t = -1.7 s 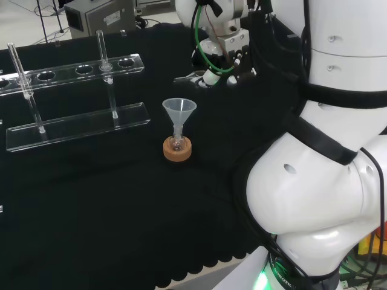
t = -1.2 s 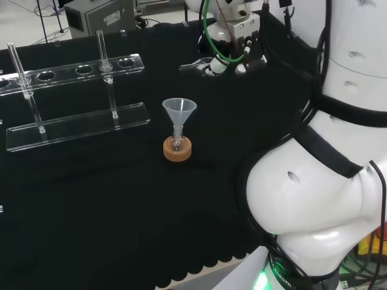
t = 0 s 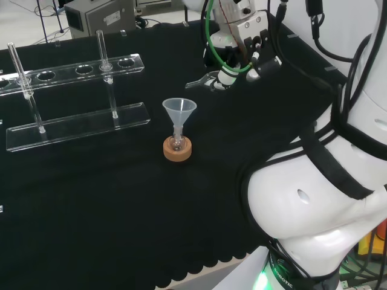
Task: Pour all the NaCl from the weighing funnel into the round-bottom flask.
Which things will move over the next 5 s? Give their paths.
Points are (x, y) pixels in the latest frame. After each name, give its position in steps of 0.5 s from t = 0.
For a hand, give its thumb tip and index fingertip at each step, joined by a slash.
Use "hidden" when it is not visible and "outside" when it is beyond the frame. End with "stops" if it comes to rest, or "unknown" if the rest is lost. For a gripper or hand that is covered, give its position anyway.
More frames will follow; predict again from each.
glass weighing funnel: (204, 80) (202, 83) (199, 86) (198, 88) (198, 89) (197, 89) (196, 89) (195, 90) (194, 91) (192, 93) (189, 94)
five-fingered robot hand: (217, 86)/(209, 83) (214, 88)/(206, 85) (212, 90)/(203, 88) (212, 91)/(203, 89) (212, 91)/(203, 89) (211, 91)/(201, 89) (209, 90)/(199, 89) (208, 91)/(198, 90) (208, 91)/(197, 90) (206, 91)/(196, 91) (204, 91)/(193, 91)

